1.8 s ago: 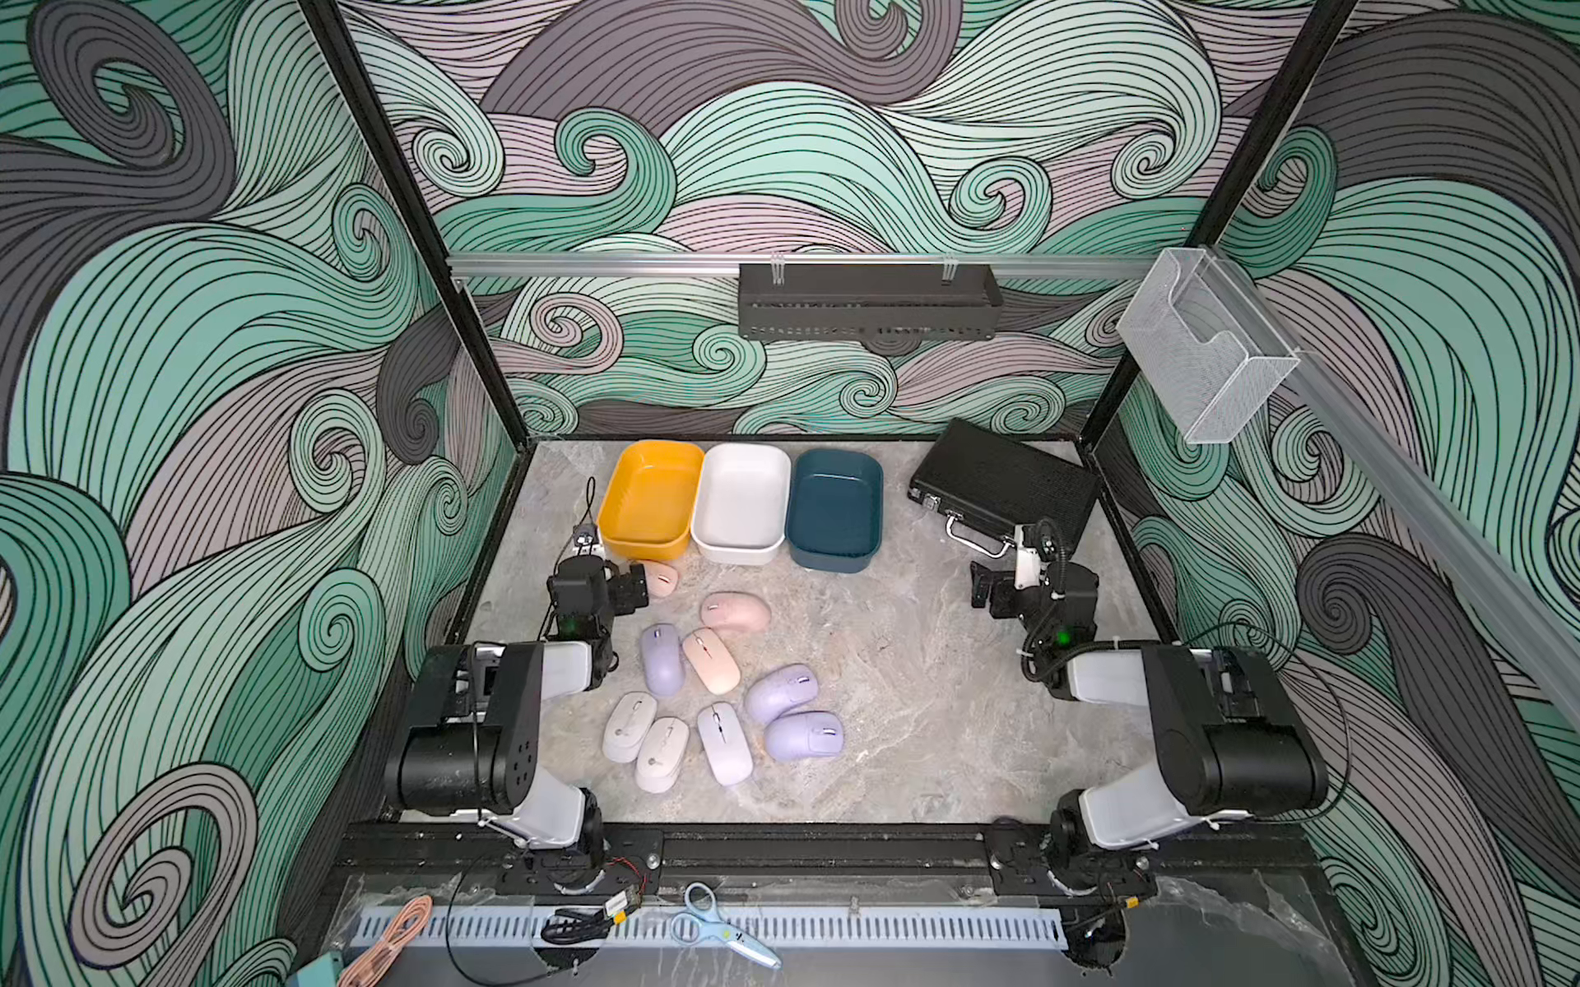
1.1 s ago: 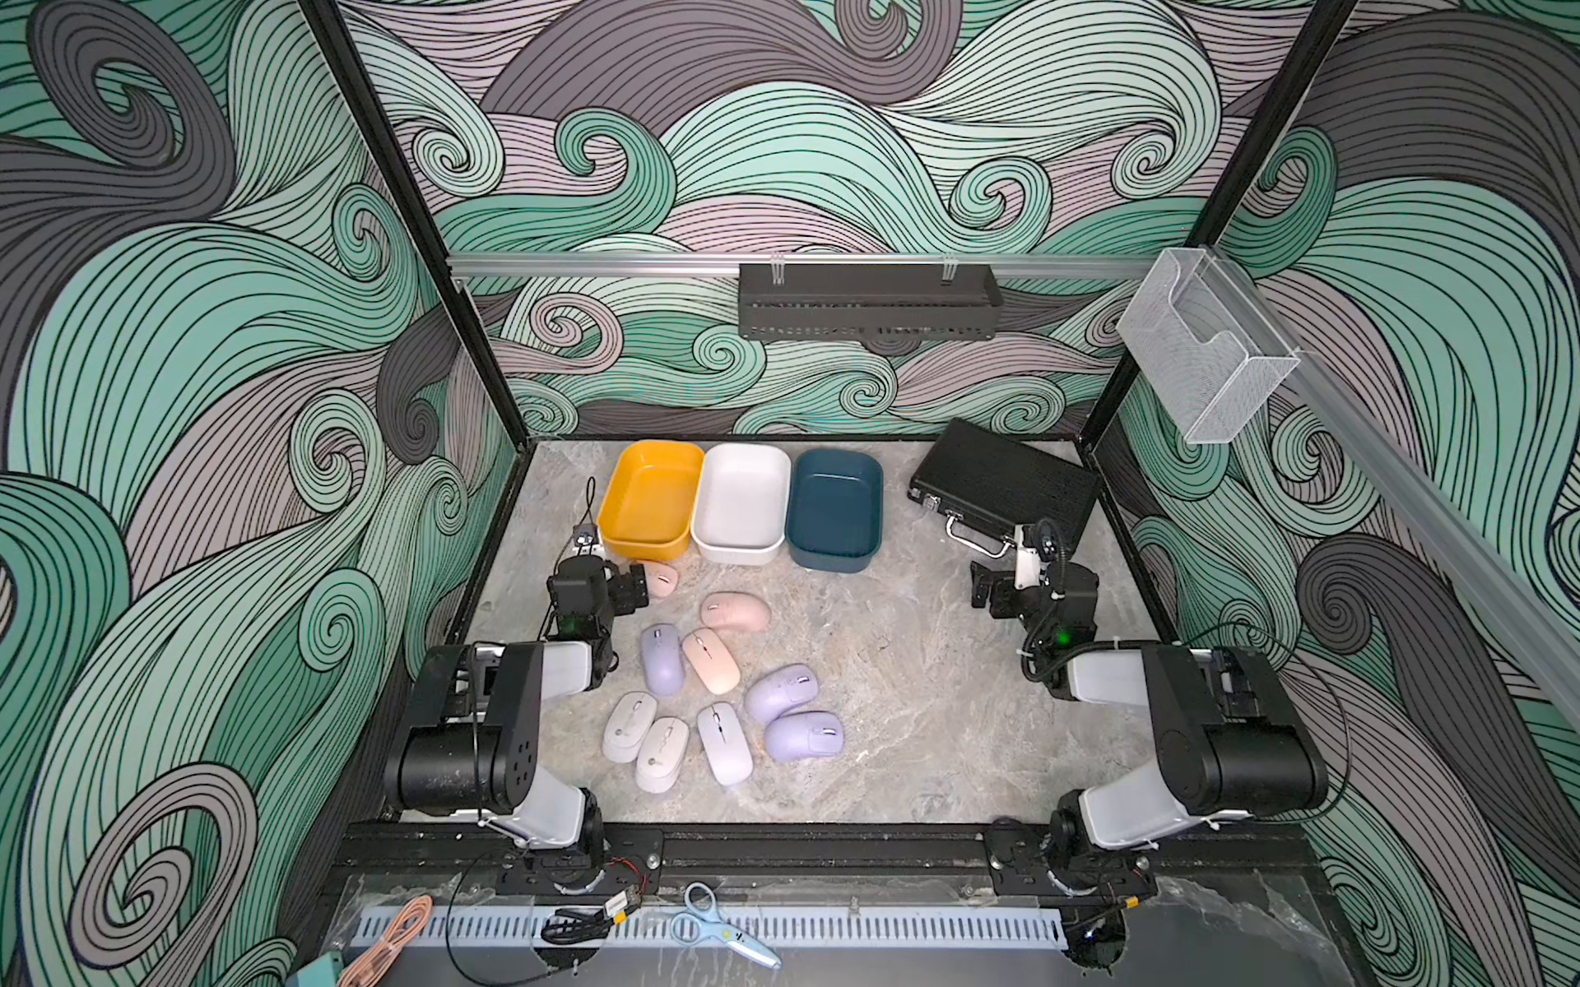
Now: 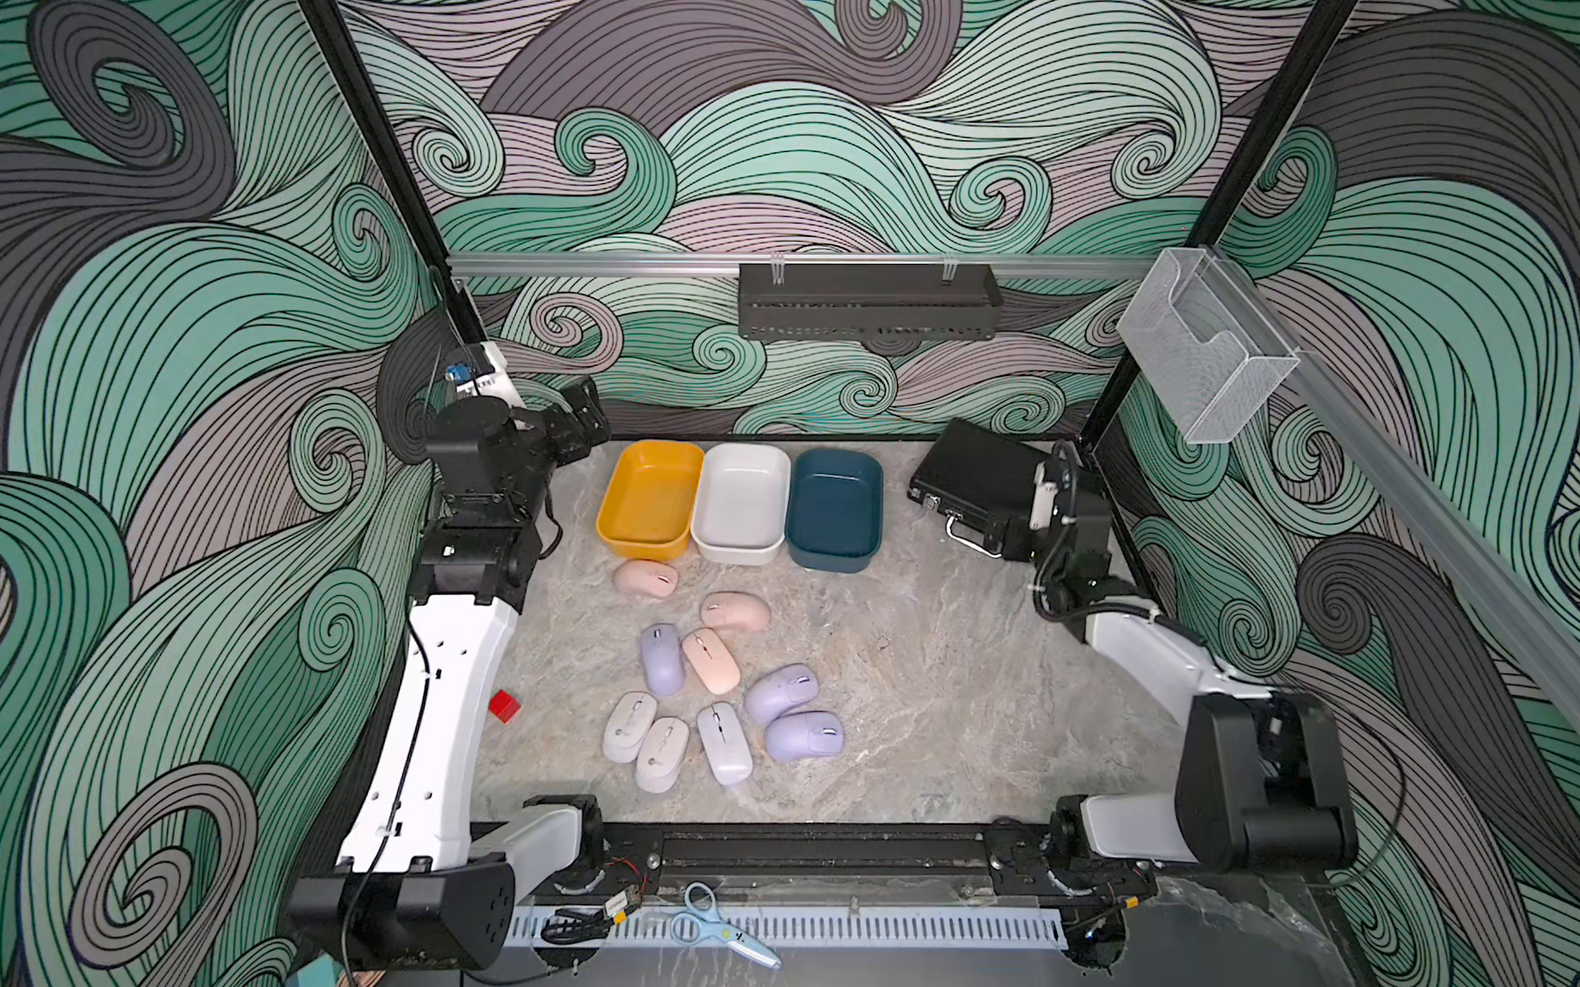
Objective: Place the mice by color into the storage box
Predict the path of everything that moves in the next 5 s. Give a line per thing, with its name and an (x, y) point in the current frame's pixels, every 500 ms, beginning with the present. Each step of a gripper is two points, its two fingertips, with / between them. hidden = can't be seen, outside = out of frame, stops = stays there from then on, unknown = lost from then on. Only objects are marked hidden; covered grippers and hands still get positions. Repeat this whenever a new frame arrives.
yellow storage box: (652, 498) (652, 498) (652, 498) (660, 502) (669, 506) (669, 506) (630, 508) stops
dark teal storage box: (834, 508) (834, 508) (834, 508) (842, 507) (849, 506) (849, 506) (857, 530) (884, 566) (904, 590) stops
robot's left gripper: (525, 410)/(591, 383) (590, 467)/(629, 438) (666, 511)/(696, 488) (693, 526)/(723, 504) (706, 531)/(739, 510) (677, 484)/(716, 463) (659, 506)/(702, 487) (668, 507)/(707, 484) (670, 505)/(708, 482) (620, 508)/(661, 479) (614, 511)/(656, 480)
robot's right gripper: (991, 509)/(1052, 515) (961, 480)/(1001, 496) (876, 536)/(900, 540) (870, 544)/(897, 549) (874, 534)/(901, 538) (886, 540)/(904, 540) (907, 554)/(910, 554) (949, 616)/(952, 617) (945, 616)/(977, 617) (785, 670)/(825, 647) (785, 709)/(819, 681)

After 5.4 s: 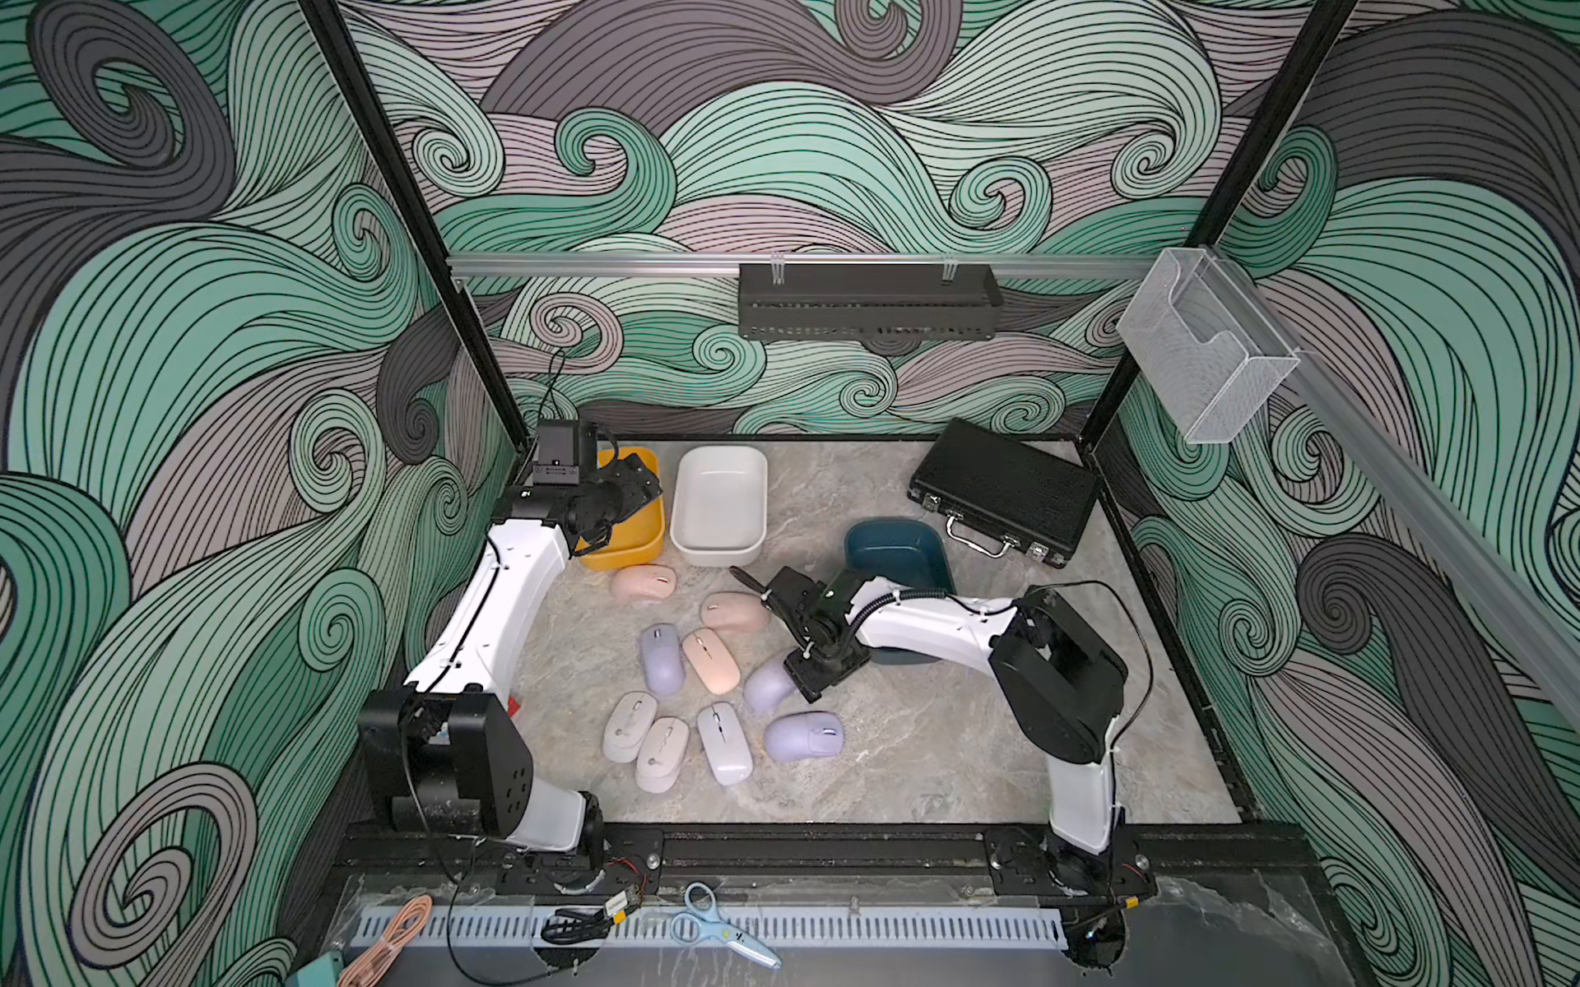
purple mouse: (775, 681) (758, 659) (758, 659) (762, 661) (771, 659) (781, 657) (843, 606) (885, 571) stops
robot's left gripper: (615, 511)/(656, 480) (615, 511)/(656, 480) (601, 516)/(642, 483) (600, 514)/(641, 480) (599, 511)/(640, 477) (602, 511)/(642, 477) (652, 511)/(685, 482) (666, 515)/(699, 488) stops
robot's right gripper: (806, 691)/(839, 668) (783, 641)/(816, 623) (747, 635)/(786, 622) (743, 656)/(788, 647) (750, 661)/(787, 652) (762, 664)/(794, 655) (820, 572)/(855, 567) (872, 580)/(904, 576) (864, 582)/(894, 579) (858, 580)/(889, 577) (858, 568)/(893, 565)

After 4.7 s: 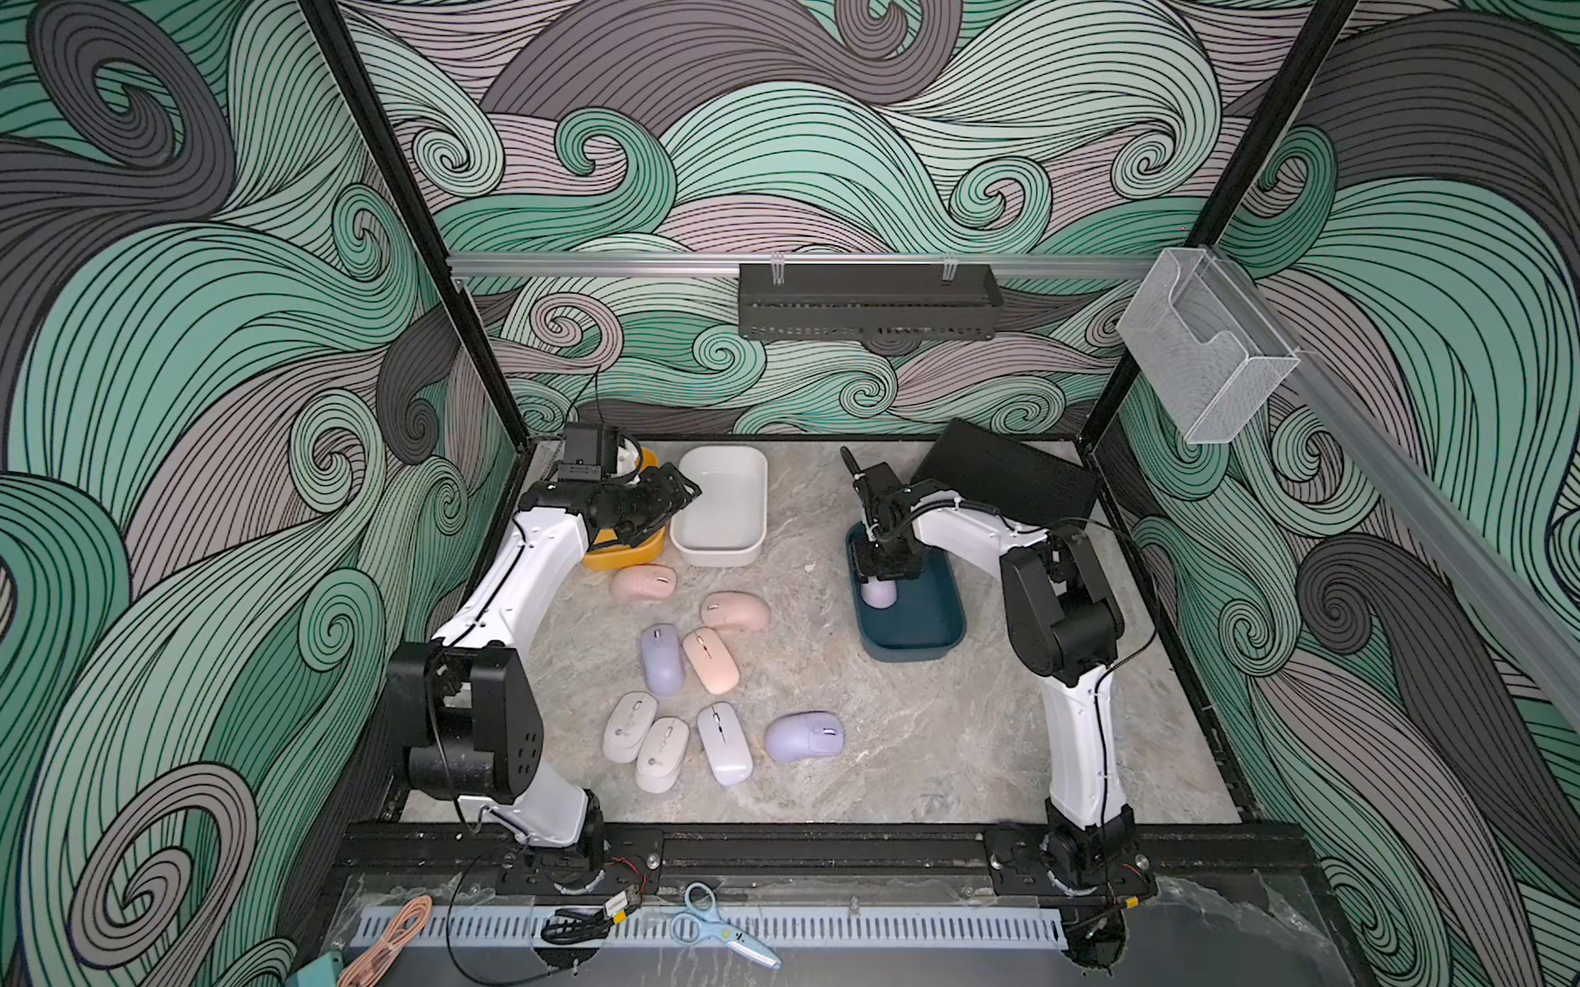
purple mouse: (805, 735) (805, 735) (805, 735) (805, 735) (805, 735) (805, 735) (796, 729) (777, 711) (771, 713) (778, 714) (793, 714)
robot's left gripper: (666, 519)/(700, 492) (666, 520)/(700, 492) (671, 522)/(704, 495) (675, 523)/(709, 496) (680, 522)/(713, 495) (724, 546)/(760, 521) (709, 538)/(744, 512) (707, 537)/(742, 512) (648, 509)/(687, 480) stops
robot's right gripper: (858, 579)/(891, 576) (871, 566)/(902, 564) (892, 604)/(915, 601) (890, 599)/(915, 596) (858, 629)/(891, 615) (832, 747)/(864, 715) (827, 767)/(861, 732) (808, 704)/(844, 676) (769, 666)/(814, 646) (756, 705)/(814, 680) (785, 726)/(830, 702)

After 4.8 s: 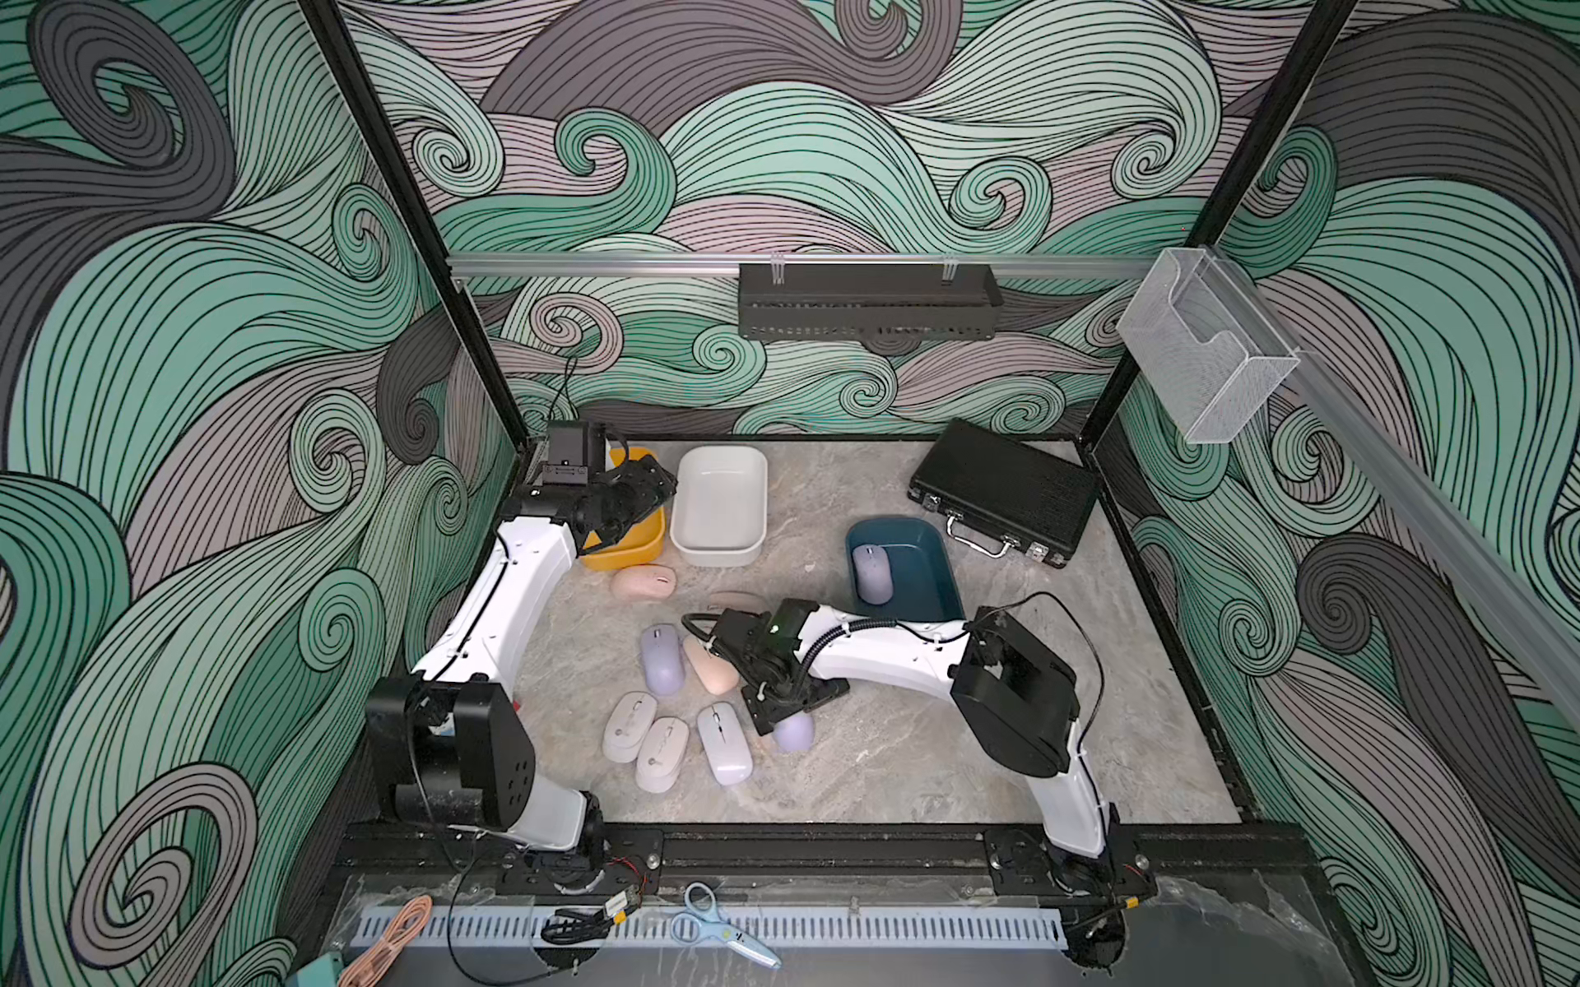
purple mouse: (790, 716) (797, 713) (807, 695) (853, 622) (916, 569) stops
robot's left gripper: (638, 512)/(675, 481) (641, 513)/(677, 481) (644, 513)/(680, 481) (662, 517)/(695, 486) (746, 556)/(780, 530) (746, 556)/(780, 531) (747, 560)/(782, 536) (747, 560)/(783, 537) (747, 560)/(782, 537) (737, 553)/(775, 533) (686, 530)/(723, 504)
robot's right gripper: (772, 719)/(826, 692) (778, 722)/(817, 701) (782, 706)/(813, 690) (844, 598)/(877, 589) (903, 570)/(933, 564) (901, 576)/(931, 569) (903, 576)/(932, 571) (897, 575)/(928, 571) (894, 570)/(927, 566) (907, 550)/(930, 547) (913, 596)/(920, 595)

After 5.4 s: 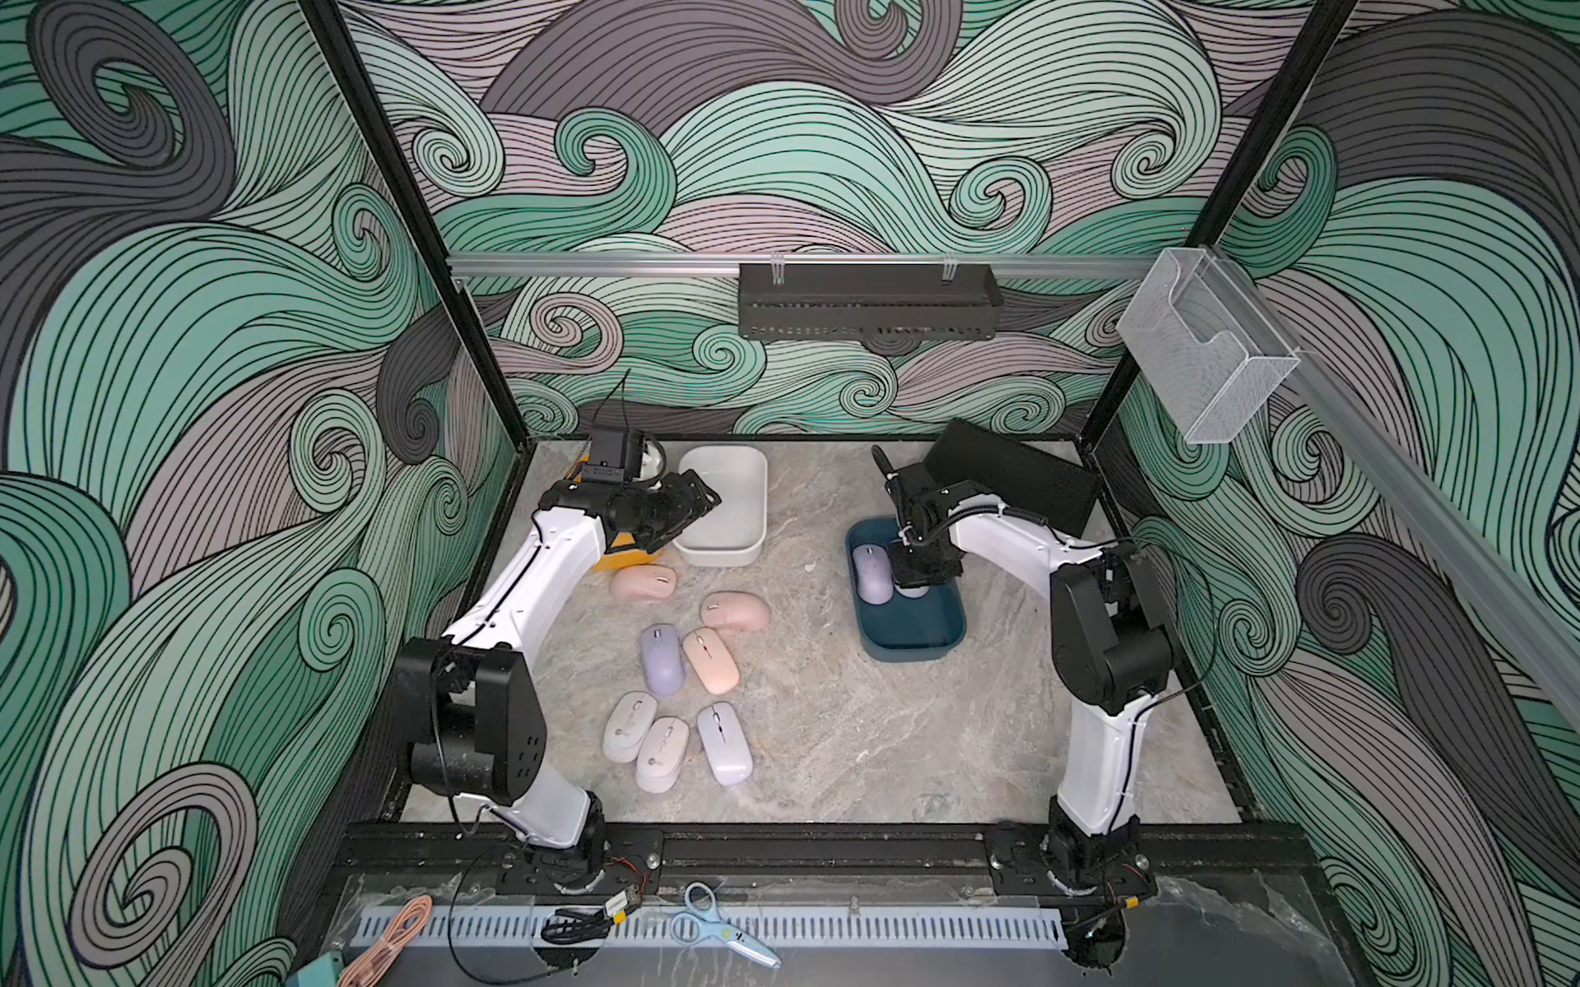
purple mouse: (662, 659) (662, 659) (662, 659) (662, 659) (659, 656) (659, 642) (749, 588) (858, 589) (886, 607) (872, 626) (862, 632)
robot's left gripper: (683, 527)/(719, 500) (652, 554)/(690, 527) (627, 659)/(673, 636) (633, 659)/(676, 646) (636, 662)/(676, 652) (635, 642)/(667, 632) (780, 548)/(812, 543) (877, 564)/(908, 563) (874, 602)/(905, 604) (855, 621)/(886, 625) (846, 630)/(881, 636)
robot's right gripper: (908, 582)/(917, 581) (895, 568)/(929, 562) (895, 579)/(939, 571) (884, 587)/(934, 577) (882, 586)/(931, 577) (882, 585)/(931, 576) (938, 553)/(989, 561) (993, 570)/(1041, 593) (986, 562)/(1033, 586) stops

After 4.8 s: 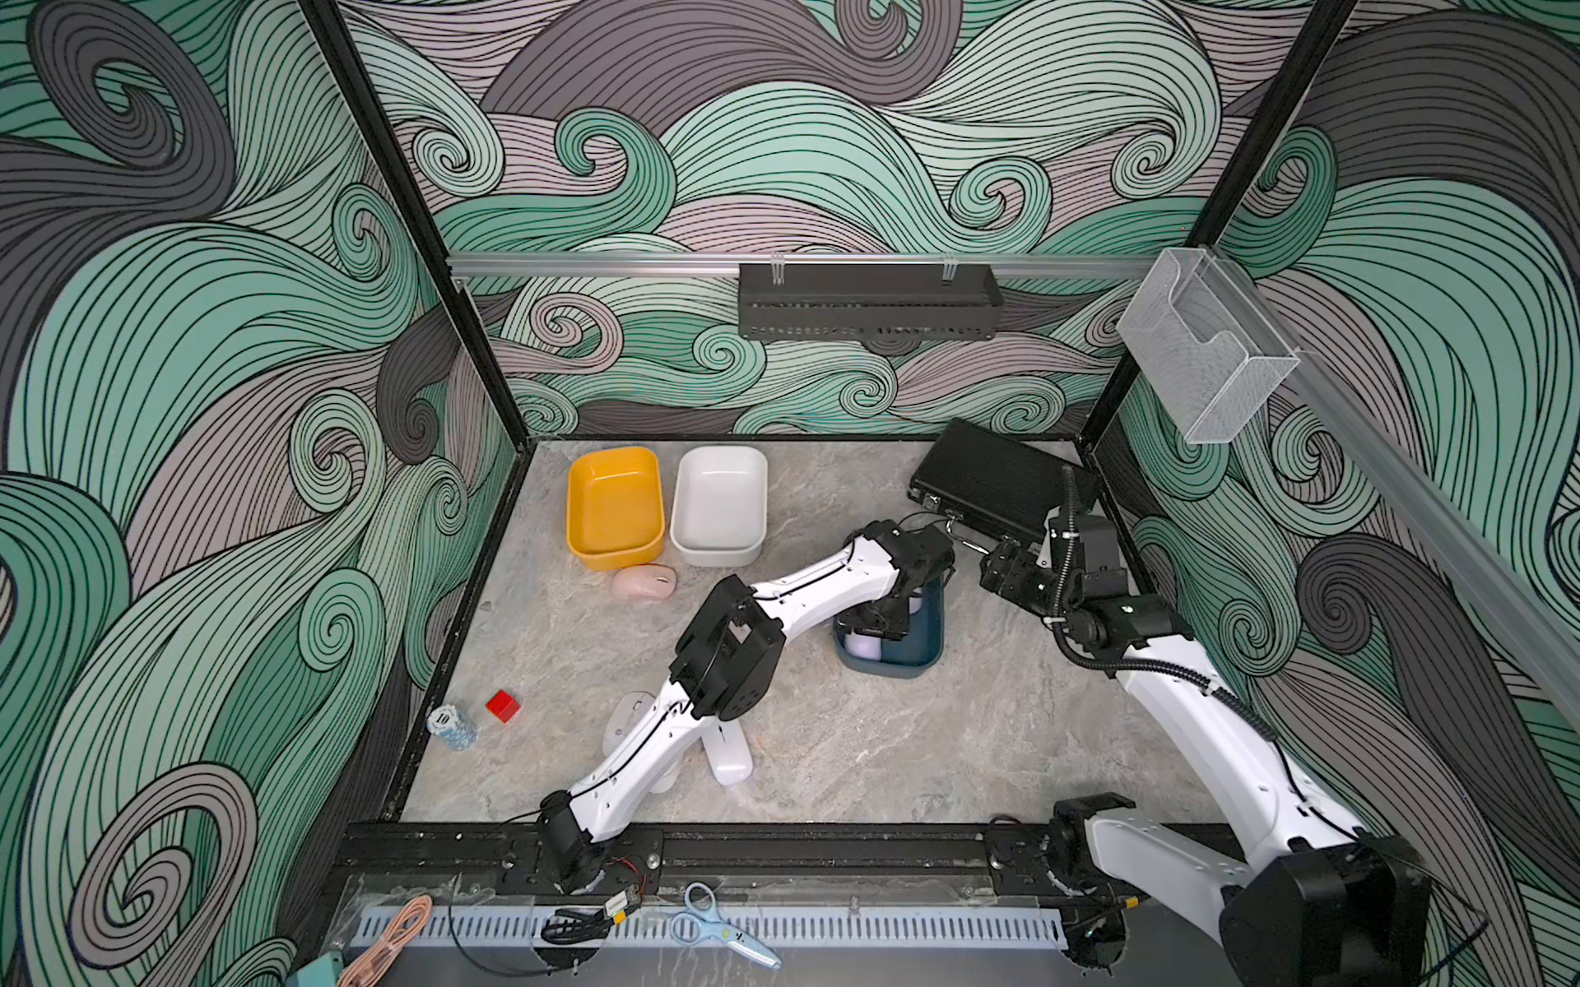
dark teal storage box: (889, 605) (889, 605) (889, 605) (889, 605) (889, 605) (889, 605) (889, 605) (889, 605) (892, 602) (909, 604) (941, 605)
purple mouse: hidden hidden (866, 580) (866, 580) (866, 580) (867, 580) (868, 578) (869, 577) (870, 578) (880, 580) (908, 582)
purple mouse: (904, 585) (904, 585) (904, 585) (904, 585) (904, 585) (904, 585) (904, 585) (904, 585) (904, 585) (917, 585) (945, 585)
purple mouse: (862, 632) (862, 632) (862, 632) (862, 632) (862, 632) (862, 632) (862, 632) (863, 633) (865, 634) (884, 636) (916, 639)
robot's left gripper: (848, 630)/(878, 634) (845, 631)/(884, 637) (836, 540)/(884, 544) (660, 509)/(704, 497) (652, 521)/(692, 505) (655, 520)/(695, 504) (657, 519)/(697, 502) (677, 524)/(713, 506) stops
robot's right gripper: (984, 561)/(1029, 585) (984, 562)/(1029, 585) (957, 573)/(979, 580) (870, 592)/(907, 587) (867, 600)/(908, 583) (867, 591)/(908, 574) (877, 582)/(919, 567) (938, 630)/(961, 628) (940, 645)/(951, 645) (961, 642)/(965, 642) (994, 641)/(1018, 644)

